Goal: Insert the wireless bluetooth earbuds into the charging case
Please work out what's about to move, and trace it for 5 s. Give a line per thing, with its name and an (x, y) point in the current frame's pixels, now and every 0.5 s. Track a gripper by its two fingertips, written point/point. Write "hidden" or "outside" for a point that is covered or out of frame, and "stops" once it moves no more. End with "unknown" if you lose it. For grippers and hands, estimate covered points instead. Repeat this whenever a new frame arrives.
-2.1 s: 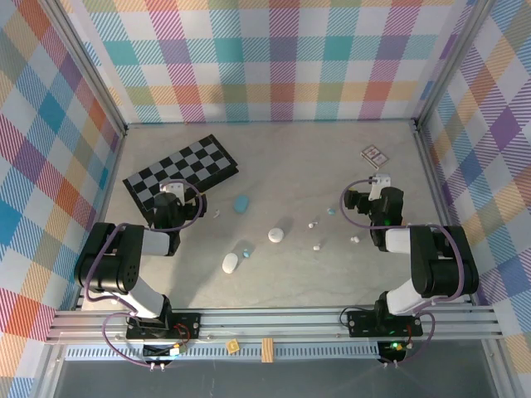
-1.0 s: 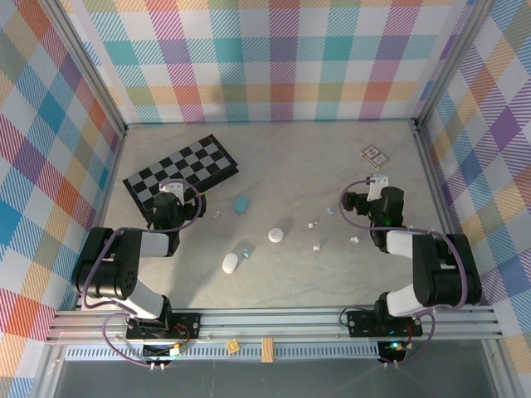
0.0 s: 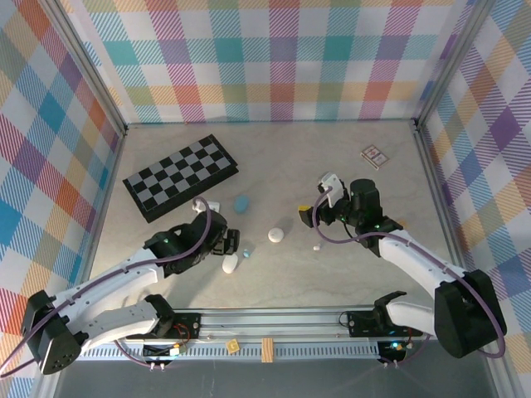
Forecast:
white oval charging case: (230, 263) hidden hidden hidden hidden hidden (276, 234) (278, 232) (279, 226) (286, 199) (289, 192)
robot's left gripper: (200, 230)/(231, 234) (215, 254)/(240, 260) (223, 264)/(241, 269) (227, 265)/(237, 267) (234, 247)/(244, 251) (260, 234)/(268, 242) (272, 235)/(278, 244) (271, 233)/(278, 241) (265, 215)/(287, 238) (266, 189)/(288, 210) (278, 188)/(295, 211)
robot's right gripper: (300, 207)/(321, 188) (299, 210)/(318, 191) (299, 212)/(319, 193) (299, 211)/(319, 193) (299, 203)/(320, 197) (290, 213)/(303, 218) (282, 224)/(289, 230) (276, 227)/(279, 231) (277, 223)/(279, 226) (294, 193)/(294, 196) (295, 182)/(295, 186)

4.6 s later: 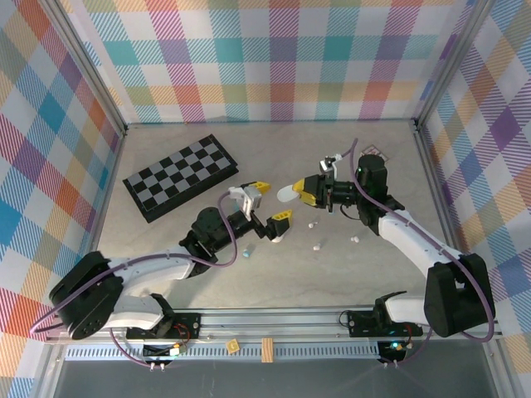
white oval charging case: (288, 193) (289, 191) (290, 189) (290, 187) (291, 187) (293, 189) (289, 199) (286, 210) stops
robot's left gripper: (270, 187)/(291, 210) (280, 188)/(294, 209) (285, 187)/(296, 205) (289, 185)/(297, 197) (290, 185)/(298, 197) (292, 187)/(297, 196) (286, 193)/(290, 203) (285, 211)/(287, 221) stops
robot's right gripper: (294, 189)/(295, 193) (296, 181)/(296, 185) (297, 181)/(297, 184) (298, 182)/(297, 186) (298, 182)/(298, 186) (298, 182)/(298, 188) (306, 180)/(318, 184) (298, 226)/(309, 195) (291, 224)/(302, 192) (293, 203)/(311, 173) (293, 197)/(312, 168)

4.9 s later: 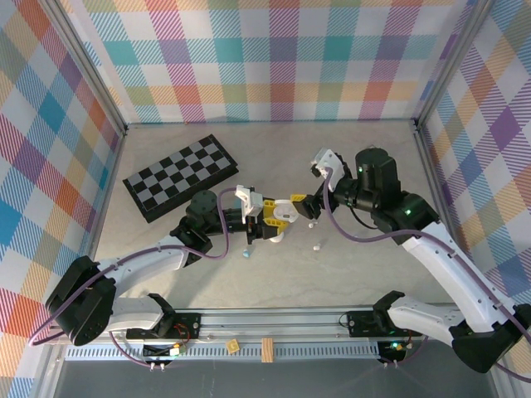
robot's right gripper: (293, 196)/(313, 167) (296, 211)/(312, 178) (288, 218)/(300, 186) (287, 211)/(303, 180) (286, 193)/(307, 165) (285, 203)/(302, 172) (287, 208)/(296, 186) (289, 204)/(289, 204) (289, 199)/(289, 198) stops

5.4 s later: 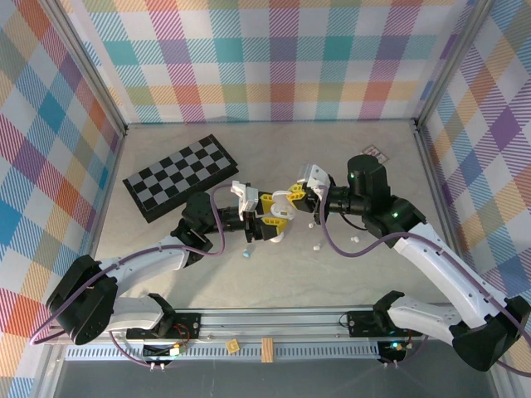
white oval charging case: (283, 206) (284, 205) (284, 203) (281, 201) (277, 199) (276, 198) (276, 199) (275, 199) (273, 198) (262, 192) (235, 177)
robot's left gripper: (286, 206)/(288, 222) (287, 208)/(288, 220) (287, 207)/(288, 218) (284, 205)/(286, 215) (279, 201)/(281, 210) (278, 200)/(280, 210) (278, 201)/(280, 211) (277, 201)/(279, 211) (277, 201)/(279, 211) (262, 195)/(266, 204) (234, 179)/(239, 186)
robot's right gripper: (287, 196)/(287, 195) (288, 195)/(288, 194) (286, 201)/(290, 188) (308, 186)/(325, 165) (341, 187)/(359, 193) (341, 220)/(357, 232) (310, 233)/(327, 240) (302, 232)/(317, 237) (305, 246)/(319, 250) (311, 245)/(330, 245) (308, 251)/(326, 244)

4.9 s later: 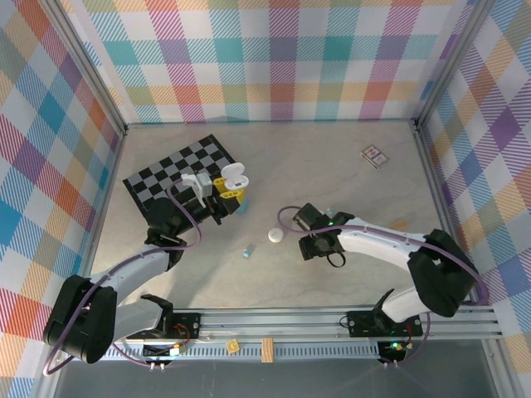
white oval charging case: (236, 177) (231, 175) (230, 175) (230, 175) (231, 175) (231, 175) (231, 175) (240, 178) (251, 182) (263, 187) (275, 192)
white earbud: hidden hidden hidden hidden hidden hidden hidden hidden hidden (319, 228) (309, 212)
robot's left gripper: (237, 181)/(243, 188) (232, 178)/(237, 185) (232, 178)/(237, 185) (232, 178)/(237, 186) (232, 179)/(238, 186) (233, 179)/(238, 186) (233, 178)/(238, 186) (234, 179)/(239, 186) (250, 185)/(255, 193) (264, 190)/(269, 199) (275, 196)/(279, 205)
robot's right gripper: (309, 250)/(328, 244) (308, 251)/(322, 244) (310, 250)/(320, 245) (316, 249)/(325, 245) (321, 247)/(328, 244) (323, 248)/(330, 245) (325, 248)/(330, 246) (318, 244)/(324, 243) (318, 226)/(324, 228) (317, 223)/(322, 226) (308, 208)/(312, 209)

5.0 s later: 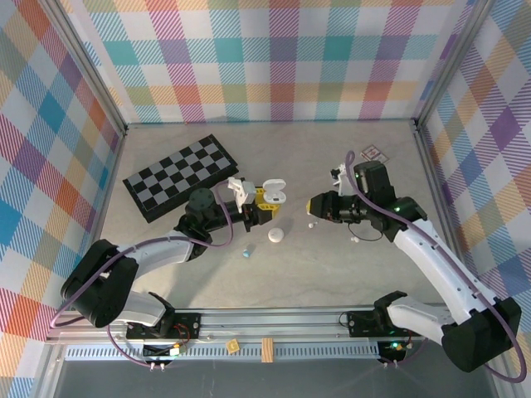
white oval charging case: (275, 192) (285, 198) (289, 198) (276, 191) (272, 188) (270, 187) stops
white earbud: (309, 212) (294, 203) (337, 231) hidden (373, 221) (373, 221) (372, 219) (371, 219) (369, 219) (365, 218) (360, 218)
robot's left gripper: (276, 196)/(279, 205) (285, 202)/(288, 211) (290, 201)/(293, 211) (275, 193)/(279, 202) (273, 191)/(277, 200) stops
robot's right gripper: (307, 208)/(312, 209) (297, 197)/(300, 198) (295, 197)/(298, 198) (320, 194)/(333, 195) (368, 202)/(382, 215) (370, 208)/(380, 221) (367, 205)/(376, 217) (366, 205)/(377, 217) (363, 206)/(373, 217) (362, 212)/(368, 219) (358, 211)/(367, 219)

